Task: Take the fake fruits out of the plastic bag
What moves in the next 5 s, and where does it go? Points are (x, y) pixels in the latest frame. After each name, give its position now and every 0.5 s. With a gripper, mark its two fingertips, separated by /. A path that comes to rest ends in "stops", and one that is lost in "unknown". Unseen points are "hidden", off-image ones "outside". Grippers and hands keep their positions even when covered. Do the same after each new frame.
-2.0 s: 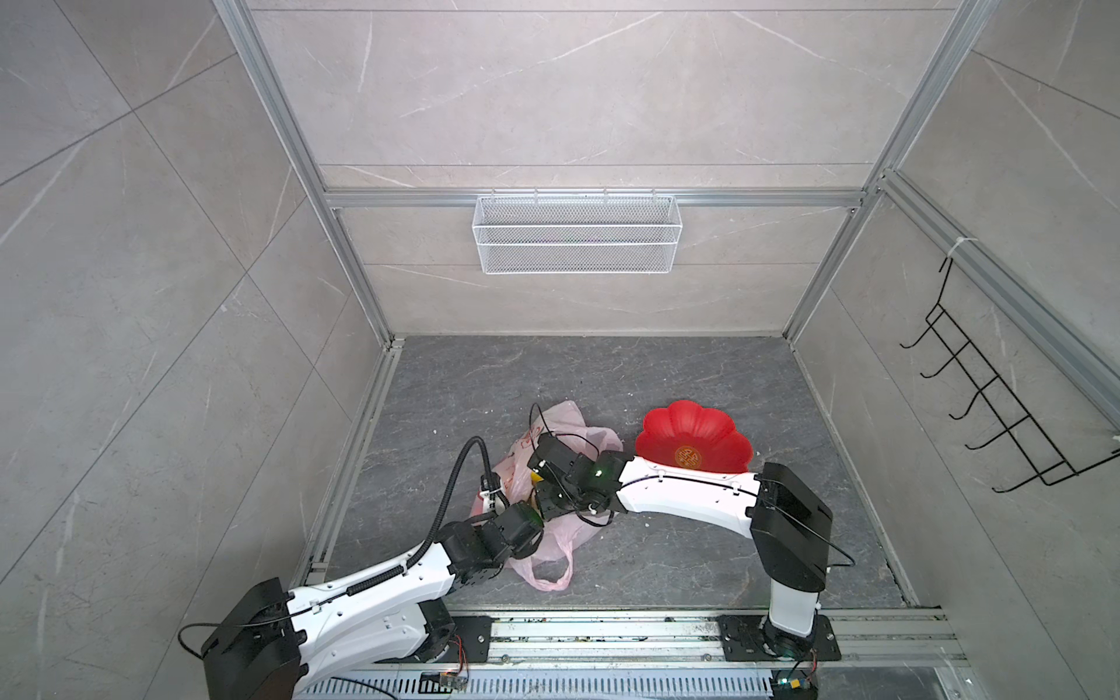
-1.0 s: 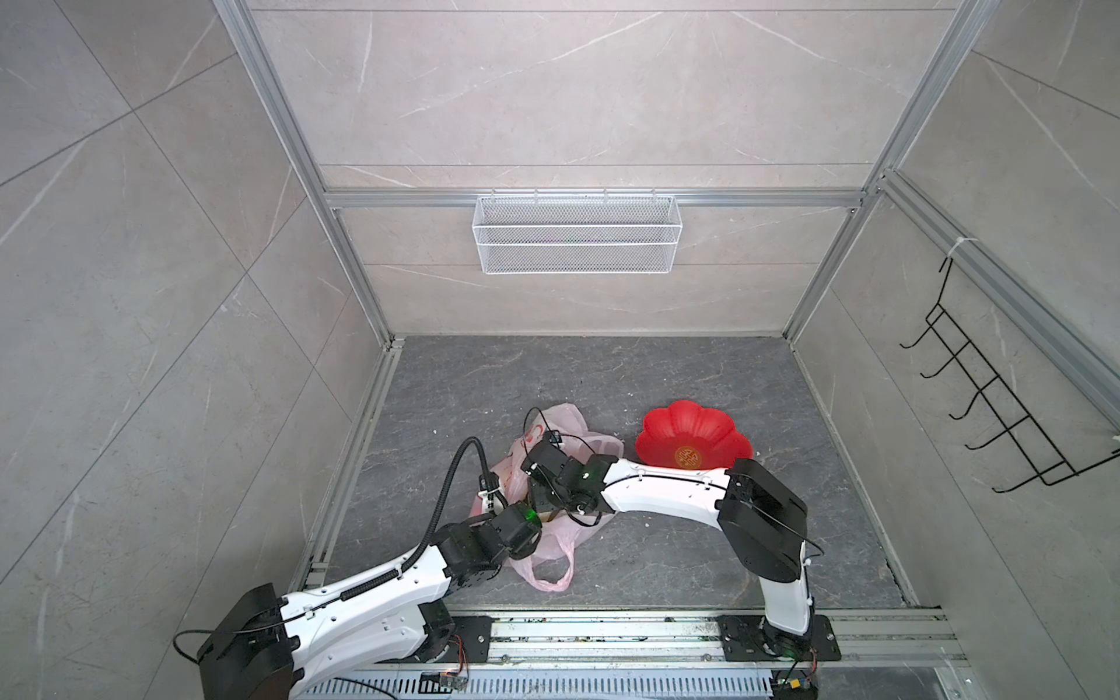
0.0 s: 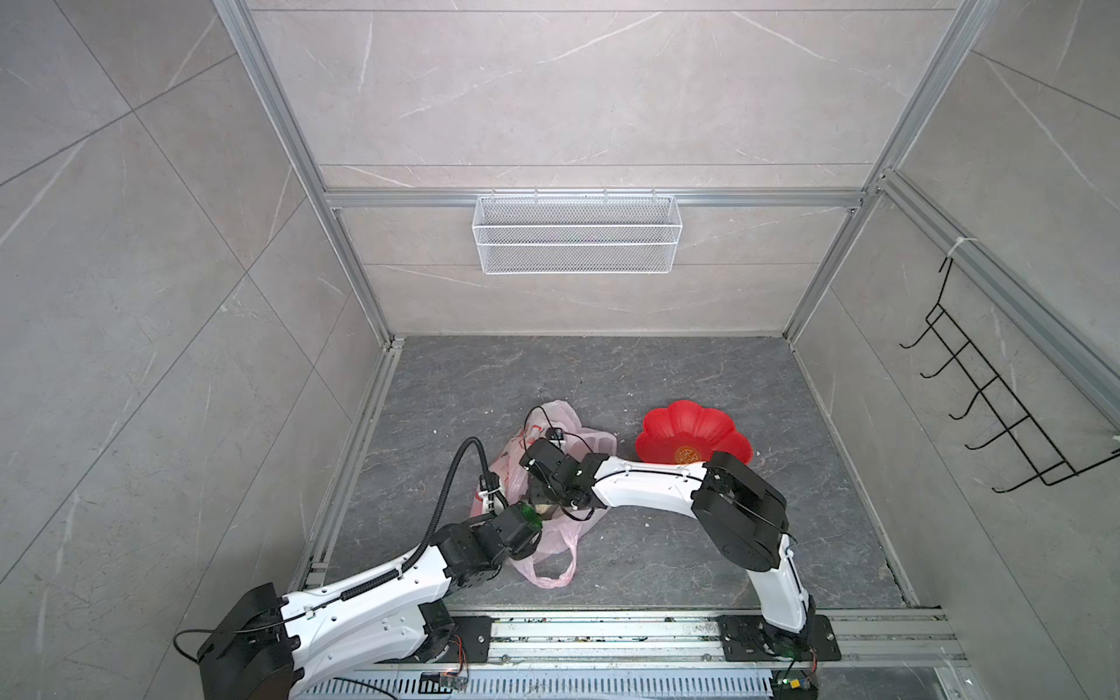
beige pear-shaped fruit: (544, 508) (548, 504) hidden hidden (674, 446) (688, 446) (688, 452) (684, 455) (682, 454) (679, 452) (674, 444)
right gripper: (534, 502)/(555, 508) (539, 497)/(560, 503) (553, 488)/(574, 495) (599, 468)/(620, 475) (645, 449)/(666, 454) (677, 439)/(698, 446) (677, 444)/(700, 452) (672, 448)/(697, 455) (669, 446)/(695, 454) (666, 440)/(696, 450) (648, 432)/(667, 446)

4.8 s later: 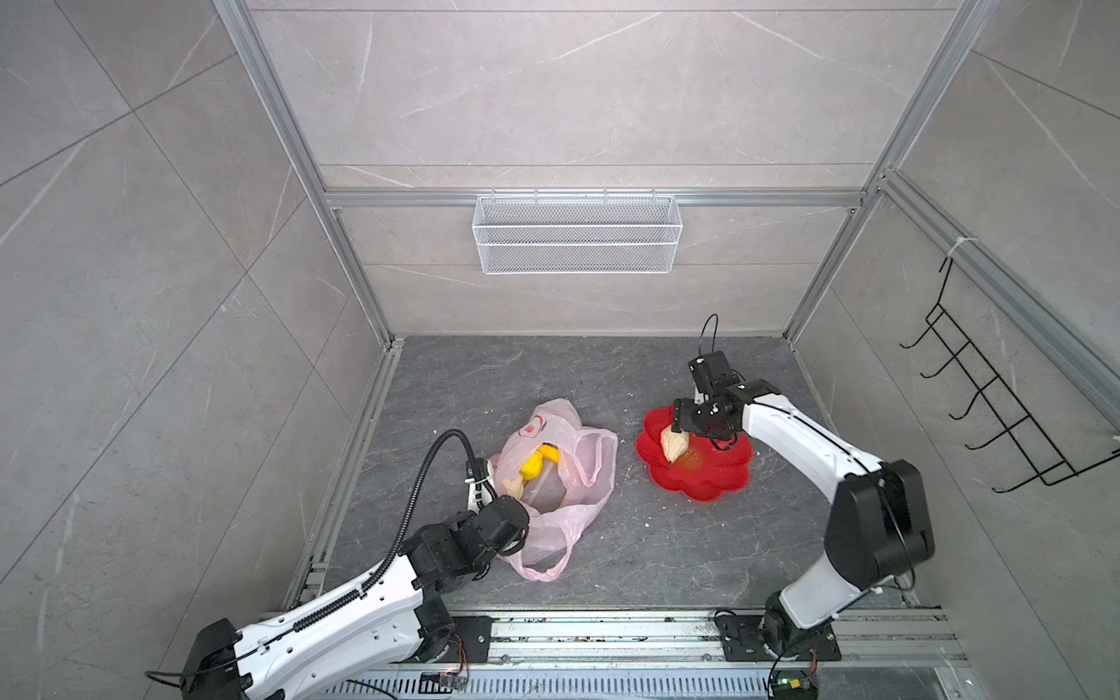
right gripper: (672, 427)/(695, 436) (613, 439)/(625, 460) (535, 473)/(546, 494) (528, 470)/(540, 490) (521, 468)/(534, 486) (515, 465)/(529, 482) (513, 462)/(527, 479) (513, 459)/(527, 476) (515, 459)/(528, 474) (522, 449)/(531, 469) (537, 448)/(543, 470)

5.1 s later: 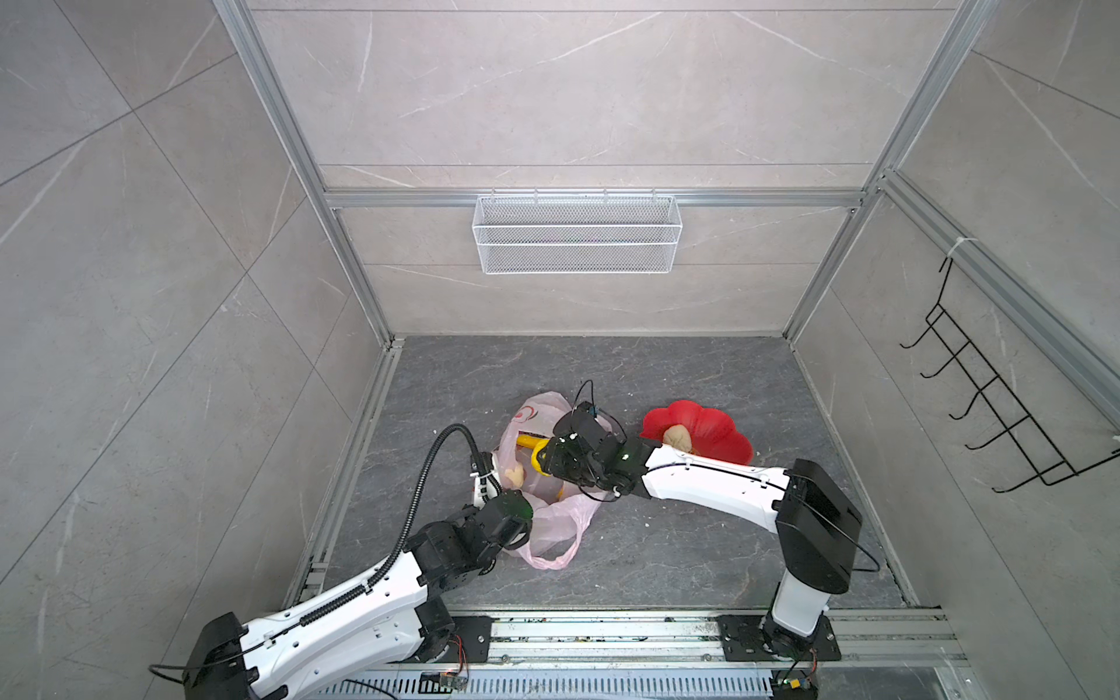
yellow lemon: (543, 455) (563, 453) (626, 438) (695, 443) (708, 460) (707, 466) (703, 467) (703, 467) (709, 467) stops
right gripper: (541, 448)/(546, 471) (561, 446)/(566, 470) (625, 431)/(629, 456) (693, 434)/(694, 458) (703, 450)/(717, 470) (700, 456)/(717, 474) (696, 457)/(714, 474) (694, 455)/(717, 473) (698, 448)/(723, 466) (627, 429)/(639, 448) (551, 458)/(564, 479)

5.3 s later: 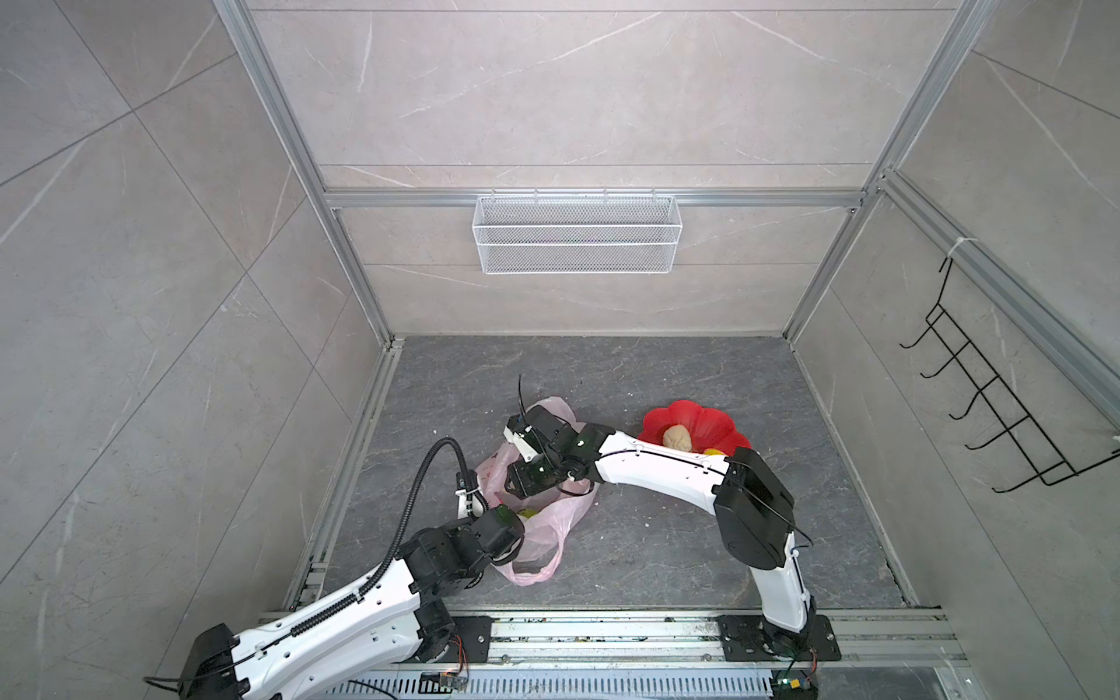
left gripper: (501, 508)/(507, 511) (497, 511)/(504, 514) (494, 513)/(501, 516) (493, 512)/(501, 515) (493, 511)/(501, 514) (493, 511)/(501, 514) (489, 508)/(496, 511) (487, 501)/(493, 504) (490, 493)/(497, 496) (497, 483)/(504, 487) (504, 474)/(511, 477)
right gripper: (506, 476)/(520, 497) (499, 478)/(514, 498) (492, 478)/(509, 497) (484, 474)/(501, 493) (480, 473)/(495, 490) (481, 473)/(495, 490) (484, 468)/(498, 486) (496, 467)/(510, 484) (517, 461)/(531, 479) (573, 437)/(584, 457) (655, 410)/(669, 429)

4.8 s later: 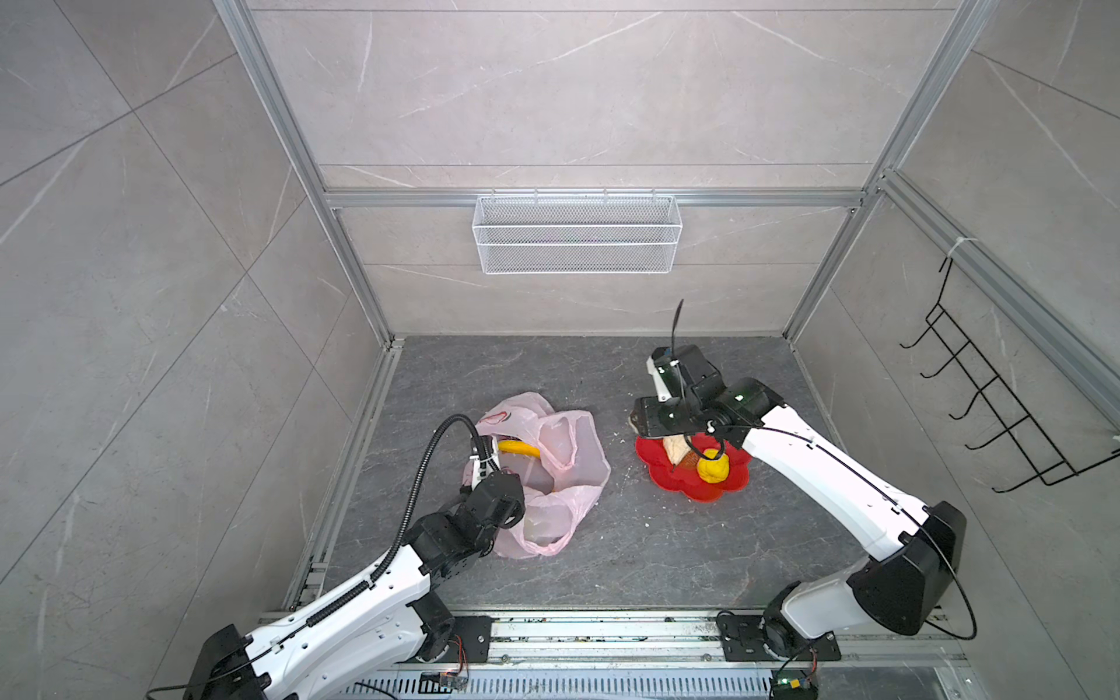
beige round fruit: (641, 420) (700, 416) (705, 427) (707, 430) (705, 436) (703, 437) (703, 437) (707, 437) (707, 436) hidden hidden
left gripper: (502, 476)/(509, 480) (506, 471)/(513, 474) (507, 467)/(515, 471) (507, 467)/(515, 471) (506, 469)/(513, 473) (502, 471)/(509, 474) (499, 473)/(506, 476) (492, 476)/(499, 480) (486, 480)/(497, 484) (496, 458)/(503, 470) (510, 430)/(511, 453)
right gripper: (633, 409)/(642, 434) (688, 411)/(709, 422) (695, 420)/(716, 430) (697, 423)/(717, 434) (693, 429)/(716, 439) (691, 430)/(716, 441) (689, 430)/(717, 441) (691, 427)/(721, 437) (690, 417)/(718, 426) (639, 415)/(659, 429) (580, 415)/(592, 436)

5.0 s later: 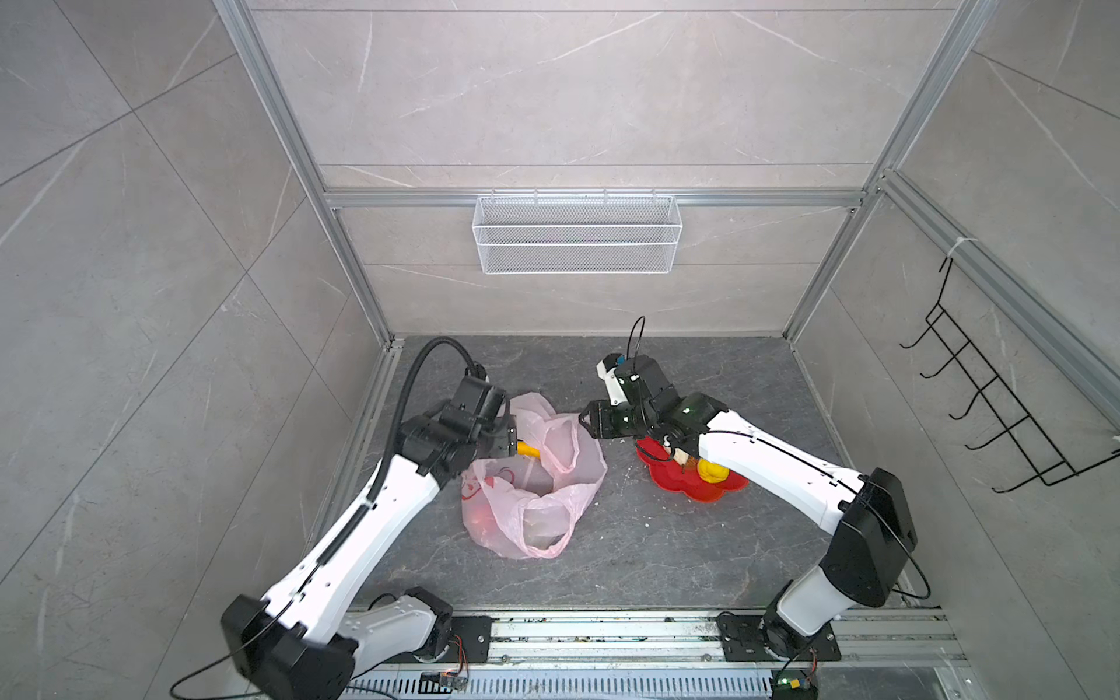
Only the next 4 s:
left gripper: (509, 430)/(511, 453) (516, 430)/(506, 444) (512, 432)/(504, 439) (508, 428)/(501, 434) (506, 435)/(499, 440) (506, 439)/(499, 444) (501, 444)/(494, 450) (492, 450)/(485, 455) (486, 455)/(479, 461)
right gripper: (579, 415)/(591, 436) (590, 415)/(602, 437) (575, 431)/(588, 454) (546, 450)/(560, 473) (525, 455)/(538, 478) (514, 456)/(528, 479) (509, 457)/(520, 480) (509, 450)/(517, 472) (508, 447)/(515, 468)

